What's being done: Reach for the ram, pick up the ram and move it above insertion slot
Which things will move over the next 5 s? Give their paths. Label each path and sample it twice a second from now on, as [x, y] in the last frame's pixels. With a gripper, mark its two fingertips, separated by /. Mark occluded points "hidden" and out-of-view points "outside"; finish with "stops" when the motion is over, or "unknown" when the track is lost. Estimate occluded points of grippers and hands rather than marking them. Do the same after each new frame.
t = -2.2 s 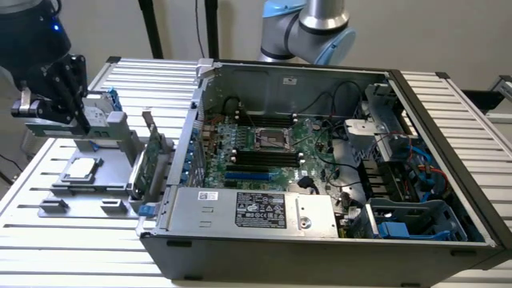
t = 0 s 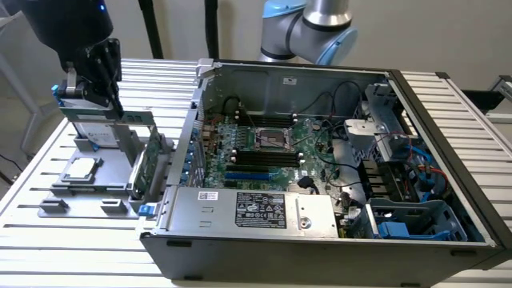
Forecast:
green RAM stick: [107, 116] [117, 112] [128, 109] [138, 105] [149, 102] [162, 99] [175, 97] [190, 95] [206, 95] [220, 92] [232, 89]
gripper: [126, 115]/[125, 117] [135, 113]/[135, 114] [146, 109]/[146, 110] [158, 104]/[157, 106] [169, 100]/[169, 102] [182, 97]/[182, 98] [197, 95]/[197, 97] [213, 95]/[213, 96] [229, 94]/[229, 95] [242, 92]/[242, 93] [253, 89]/[253, 90]

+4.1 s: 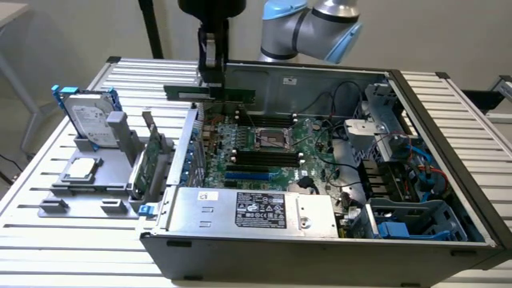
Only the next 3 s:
green RAM stick: [210, 94] [223, 92] [234, 88] [243, 85] [253, 82] [261, 81] [266, 81]
gripper: [232, 94]/[232, 95] [245, 91]/[245, 93] [255, 88]/[255, 89] [263, 84]/[263, 85] [271, 81]/[271, 82] [279, 80]/[280, 81] [286, 80]/[287, 82]

